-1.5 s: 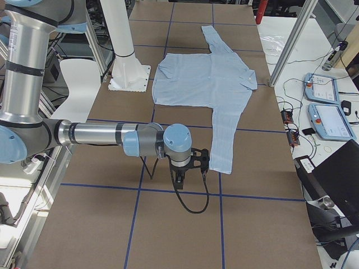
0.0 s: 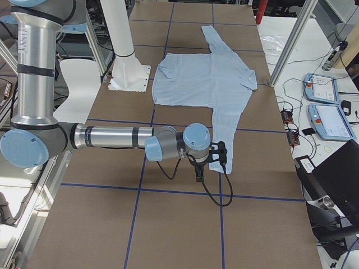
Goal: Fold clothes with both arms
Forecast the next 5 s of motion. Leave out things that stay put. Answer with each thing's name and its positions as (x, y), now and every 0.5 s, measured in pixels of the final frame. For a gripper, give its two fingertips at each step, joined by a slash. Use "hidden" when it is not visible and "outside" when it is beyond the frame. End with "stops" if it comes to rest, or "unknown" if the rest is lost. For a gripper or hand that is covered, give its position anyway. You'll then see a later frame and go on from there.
light blue shirt: (209, 89) (209, 89) (209, 89) (209, 89) (209, 89) (209, 89) (209, 89) (209, 88) (209, 86) (208, 82) (206, 78)
robot's right gripper: (199, 157)/(200, 177) (214, 158)/(217, 176) (220, 155)/(223, 171) (218, 160)/(220, 175) (216, 162)/(218, 174) (214, 162)/(216, 172) (214, 164)/(215, 171) (217, 165)/(217, 166) (223, 145)/(223, 145) (230, 93)/(230, 94) (231, 54)/(231, 54)

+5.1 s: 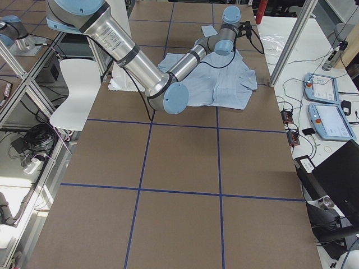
robot's left gripper: outside outside outside outside outside/(216, 1) (212, 5)/(213, 9) (205, 14)/(207, 18) (203, 19)/(205, 24) (203, 23)/(205, 28) stops
robot's right gripper: (230, 48)/(231, 48) (225, 47)/(225, 47) (219, 57)/(219, 58) (213, 48)/(215, 54) (213, 45)/(215, 54) (216, 52)/(218, 59) (217, 71)/(222, 80) (214, 78)/(219, 88) stops

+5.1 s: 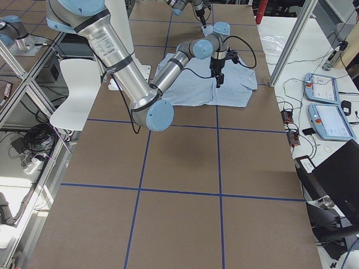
robot's left gripper: (204, 26)/(205, 29) (204, 27)/(204, 28) (205, 26)/(205, 26) (213, 19)/(213, 19) (226, 15)/(226, 15) (233, 17)/(233, 17) (232, 25)/(232, 25) (227, 32)/(227, 32) (228, 52)/(228, 52) (224, 72)/(225, 72) (217, 75)/(222, 79)
robot's right gripper: (212, 78)/(218, 88) (212, 79)/(217, 89) (211, 81)/(216, 91) (207, 92)/(211, 103) (203, 101)/(208, 111) (198, 110)/(204, 122) (197, 113)/(202, 124) stops

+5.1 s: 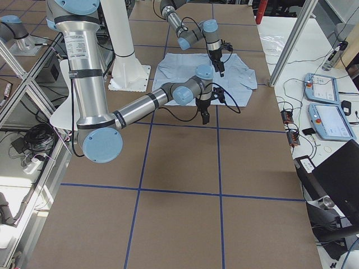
robot's left gripper: (217, 72)/(222, 77) (208, 54)/(210, 60) (201, 42)/(201, 47) (200, 41)/(200, 47) (200, 41)/(200, 47) (200, 41)/(200, 47) (200, 41)/(200, 47) (200, 41)/(200, 46) (195, 41)/(196, 46) (178, 48)/(180, 53) (167, 51)/(170, 55)
robot's right gripper: (200, 111)/(204, 123) (193, 99)/(194, 111) (170, 92)/(169, 103) (159, 92)/(158, 102) (160, 95)/(159, 104) (160, 97)/(158, 104) (159, 99)/(158, 105) (160, 100)/(160, 100) (161, 97)/(161, 97) stops

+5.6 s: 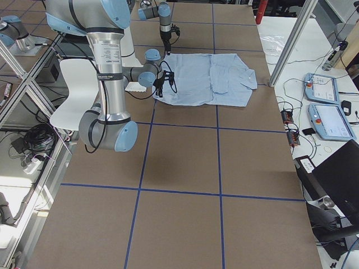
light blue shirt: (204, 80) (204, 80) (204, 80) (204, 80) (204, 80) (204, 80) (204, 79) (205, 78) (207, 77) (209, 77) (212, 77)
robot's left gripper: (167, 52)/(169, 56) (167, 53)/(169, 57) (167, 54)/(168, 57) (167, 54)/(168, 57) (167, 54)/(168, 57) (168, 55)/(169, 57) (169, 55)/(169, 55) (169, 49)/(169, 49) (170, 45)/(170, 45) (172, 44)/(172, 44) (177, 41)/(177, 41)
robot's right gripper: (161, 97)/(161, 97) (161, 97)/(161, 97) (162, 97)/(162, 97) (163, 97)/(163, 97) (163, 97)/(163, 97) (163, 97)/(163, 97) (164, 96)/(164, 97) (167, 89)/(167, 90) (170, 87)/(170, 87) (173, 86)/(173, 86) (177, 84)/(177, 85)

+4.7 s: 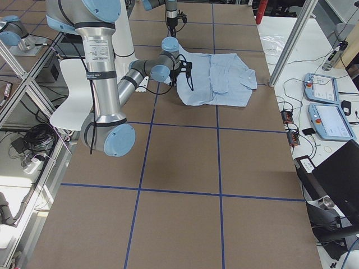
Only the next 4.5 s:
light blue shirt: (210, 77) (213, 77) (217, 77) (220, 77) (224, 77) (227, 77) stops
robot's left gripper: (173, 43)/(173, 43) (180, 39)/(180, 39) (188, 35)/(188, 35) (201, 34)/(201, 34) (217, 33)/(217, 33) (226, 41)/(226, 41) (229, 46)/(229, 46) (229, 46)/(230, 47) (228, 41)/(233, 44) (228, 39)/(233, 42)
robot's right gripper: (175, 86)/(175, 86) (180, 83)/(180, 83) (195, 78)/(195, 78) (212, 78)/(212, 78) (229, 79)/(229, 79) (241, 84)/(241, 84) (241, 90)/(241, 90) (237, 91)/(236, 92) (233, 91)/(232, 100) (217, 90)/(217, 102)

